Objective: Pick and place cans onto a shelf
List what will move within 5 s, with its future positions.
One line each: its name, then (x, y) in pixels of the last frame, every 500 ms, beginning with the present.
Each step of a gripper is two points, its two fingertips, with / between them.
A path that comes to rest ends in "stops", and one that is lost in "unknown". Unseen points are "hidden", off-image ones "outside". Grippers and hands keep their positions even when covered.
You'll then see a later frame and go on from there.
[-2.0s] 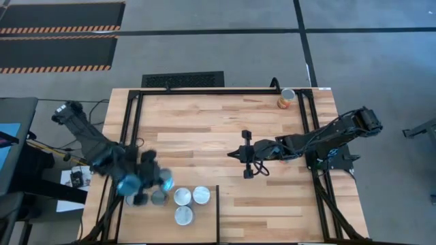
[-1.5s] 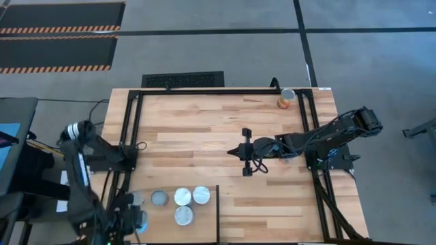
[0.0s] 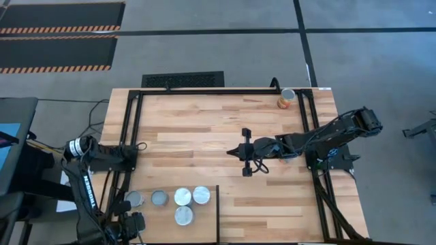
robot's left gripper: (138, 228)/(139, 228) (137, 227)/(138, 229) (136, 223)/(137, 226) (152, 235)/(152, 235) (178, 244)/(178, 244) (210, 229)/(210, 229) (231, 188)/(231, 188) (237, 167)/(237, 167) (219, 143)/(219, 143) (199, 140)/(199, 140) (195, 140)/(195, 140)
robot's right gripper: (227, 153)/(227, 153) (227, 153)/(227, 153) (227, 153)/(227, 153) (232, 154)/(232, 153) (259, 150)/(259, 149) (262, 143)/(262, 142) (265, 129)/(265, 127) (267, 120)/(270, 114) (270, 113)/(276, 106) (284, 103)/(291, 98) (280, 101)/(286, 96)

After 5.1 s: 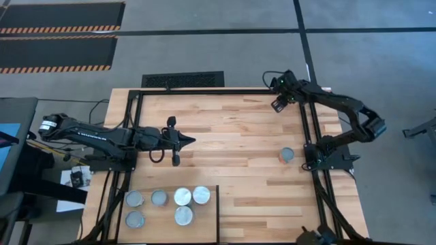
red and yellow can: (286, 99) (287, 101) hidden (251, 175) (245, 176) (220, 197) (203, 219) stops
robot's right gripper: (280, 100)/(286, 96) (280, 102)/(280, 101) (260, 127)/(260, 127) (253, 171)/(254, 170) (245, 182)/(245, 181) (229, 203)/(229, 202) (211, 228)/(211, 227) (207, 232)/(207, 231) (206, 230)/(205, 230) (205, 228)/(205, 228) (206, 226)/(206, 226)

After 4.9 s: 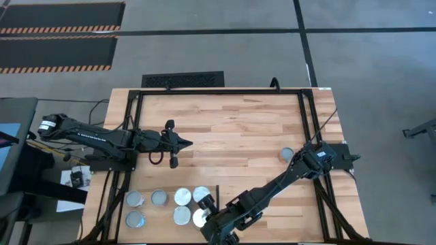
robot's left gripper: (193, 143)/(193, 143) (193, 143)/(193, 143) (193, 143)/(193, 143) (193, 143)/(193, 143) (193, 151)/(193, 151) (192, 156)/(192, 156) (190, 183)/(190, 183) (202, 210)/(202, 210) (207, 222)/(207, 222) (203, 218)/(203, 218) (201, 216)/(201, 216)
robot's right gripper: (206, 227)/(206, 227) (206, 226)/(206, 225) (207, 225)/(205, 222) (205, 227)/(204, 225) (225, 227)/(225, 227) (234, 225)/(234, 225) (236, 203)/(236, 203) (234, 193)/(234, 193) (236, 198)/(236, 197) stops

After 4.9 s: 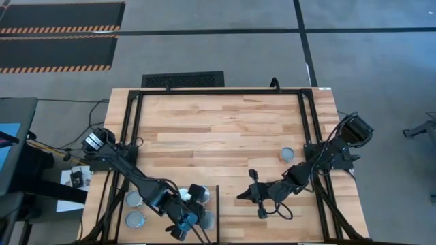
robot's left gripper: (201, 217)/(201, 217) (205, 221)/(205, 221) (205, 218)/(205, 219) (202, 215)/(202, 215) (200, 215)/(200, 215) (204, 205)/(204, 205) (197, 163)/(197, 163) (183, 149)/(183, 149) (176, 144)/(176, 144) (176, 138)/(176, 138) (175, 136)/(175, 136)
robot's right gripper: (237, 199)/(237, 198) (237, 199)/(237, 198) (237, 199)/(237, 199) (237, 199)/(237, 199) (237, 199)/(237, 199) (264, 180)/(264, 179) (281, 157)/(285, 152) (280, 155)/(284, 152) (254, 148)/(254, 147) (202, 150)/(203, 149) (193, 165)/(192, 164)

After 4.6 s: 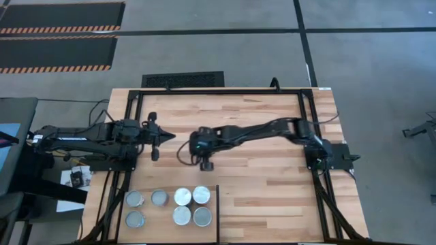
small pink-labelled can: hidden hidden hidden (189, 165) (189, 165) (189, 164) (185, 166) (173, 187) (160, 209) (155, 217) (157, 216)
robot's left gripper: (175, 136)/(175, 136) (175, 136)/(175, 136) (177, 137)/(177, 137) (180, 150)/(180, 150) (183, 163)/(183, 164) (186, 164)/(185, 169) (186, 168)/(185, 168) (170, 171)/(170, 171) (149, 213)/(149, 213) (156, 228)/(156, 229) (158, 225)/(158, 226)
robot's right gripper: (198, 153)/(198, 152) (193, 166)/(193, 165) (191, 169)/(190, 163) (204, 153)/(204, 152) (218, 146)/(218, 146) (225, 151)/(225, 150) stops

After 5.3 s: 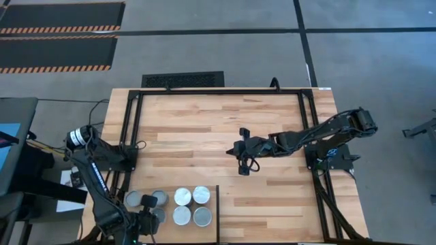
robot's left gripper: (157, 224)/(156, 225) (154, 225)/(154, 226) (169, 214)/(169, 214) (188, 164)/(188, 164) (190, 139)/(190, 139) (182, 132)/(182, 132) (174, 134)/(174, 134) (170, 134)/(170, 134) (169, 128)/(169, 128) stops
robot's right gripper: (226, 153)/(226, 153) (227, 153)/(227, 153) (226, 157)/(226, 157) (219, 144)/(219, 144) (236, 131)/(236, 131) (257, 129)/(257, 129) (267, 132)/(267, 132) (273, 127)/(273, 127) (274, 124)/(274, 123) stops

